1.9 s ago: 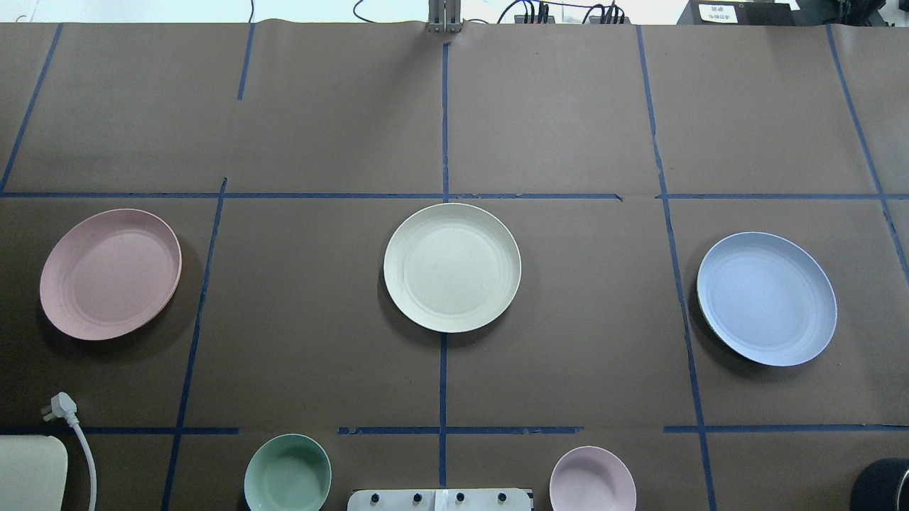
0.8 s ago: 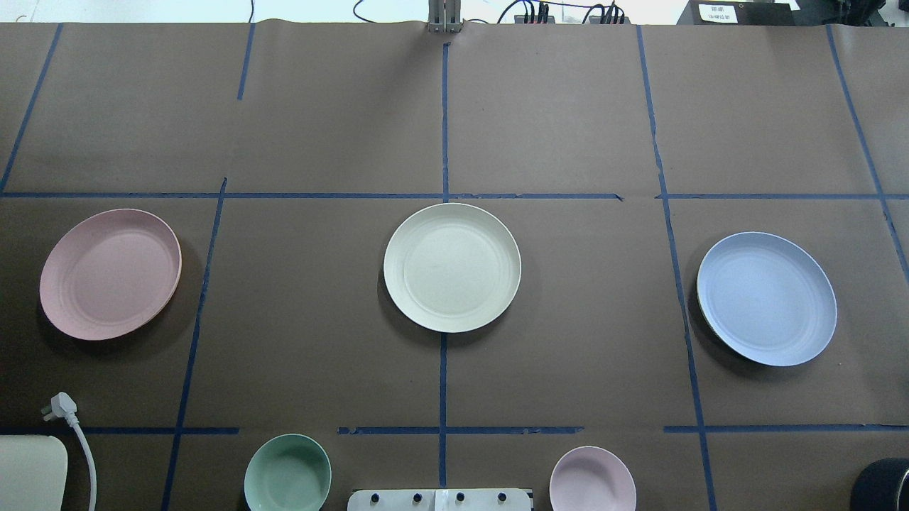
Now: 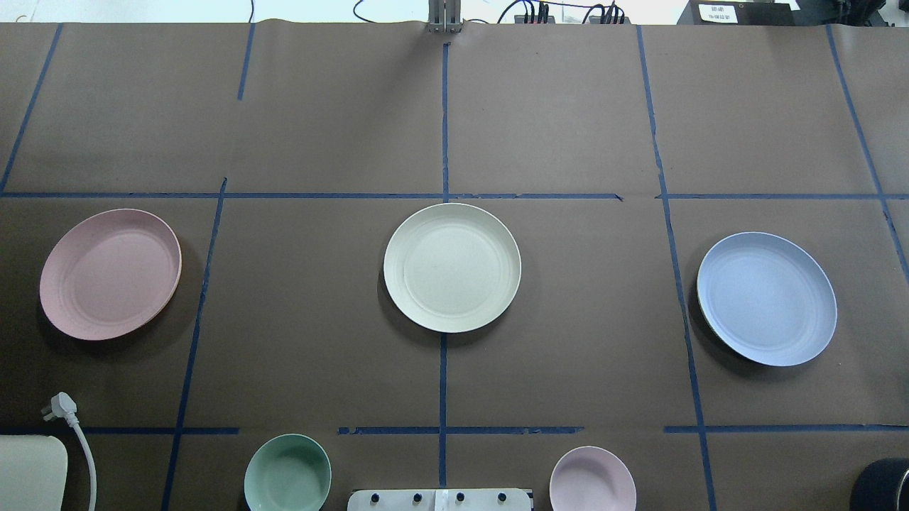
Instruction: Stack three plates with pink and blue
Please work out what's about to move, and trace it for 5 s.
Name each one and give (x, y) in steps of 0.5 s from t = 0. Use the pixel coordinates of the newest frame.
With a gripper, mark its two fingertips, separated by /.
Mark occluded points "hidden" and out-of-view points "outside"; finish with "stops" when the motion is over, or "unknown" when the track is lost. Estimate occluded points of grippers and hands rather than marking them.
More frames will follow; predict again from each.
pink plate: (111, 274) (111, 274) (111, 274) (116, 272) (154, 265) (261, 225) (378, 230) (438, 259) (453, 265) stops
robot's left gripper: outside (9, 265)/(55, 262) (29, 275)/(70, 271) (57, 274)/(63, 273) (90, 268)/(93, 268) (203, 231)/(205, 230) (352, 254)/(354, 253) (386, 270)/(389, 269) (352, 272)/(383, 264) (180, 236)/(227, 238) outside/(9, 227)

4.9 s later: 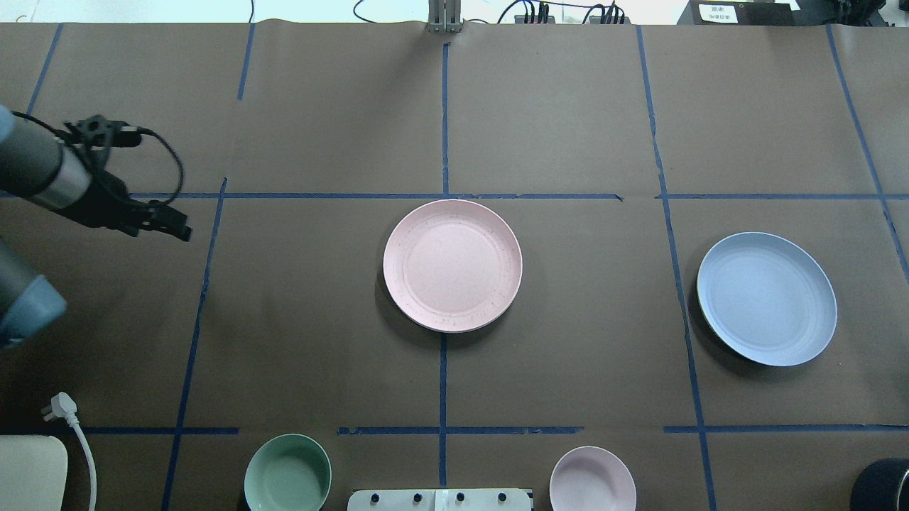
blue plate: (767, 298) (767, 298) (767, 298) (767, 298) (767, 298) (765, 298) (732, 280) (636, 257) (491, 258) (455, 263) (452, 263)
robot's left gripper: (21, 219)/(67, 230) outside outside outside outside outside outside outside stops
robot's right gripper: outside outside (900, 250)/outside (808, 272)/(854, 275) (801, 290)/(835, 291) (816, 295)/(822, 295) (804, 290)/(806, 290) (690, 248)/(692, 249) (549, 275)/(551, 276) (514, 272)/(517, 273) (515, 260)/(537, 267)

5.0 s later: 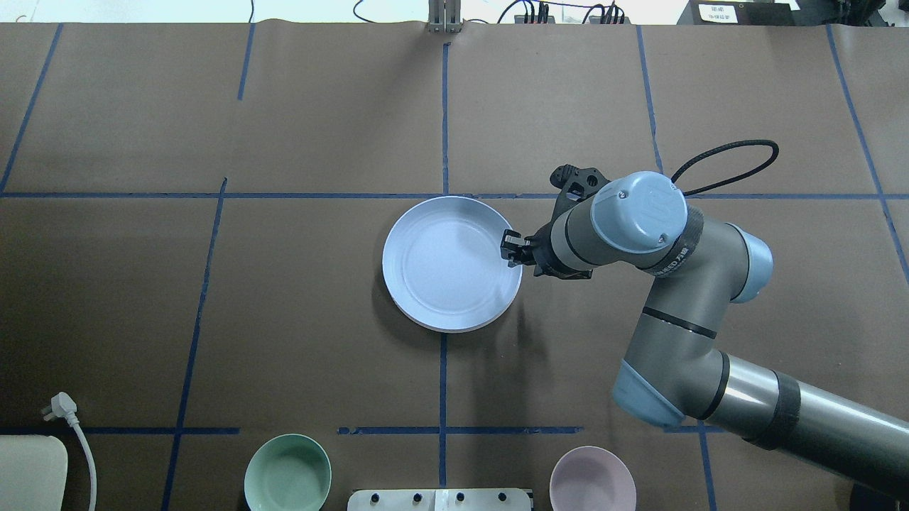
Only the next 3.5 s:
robot's right gripper: (515, 260)/(537, 267) (591, 218)/(643, 225) (801, 187)/(853, 182) outside outside stops

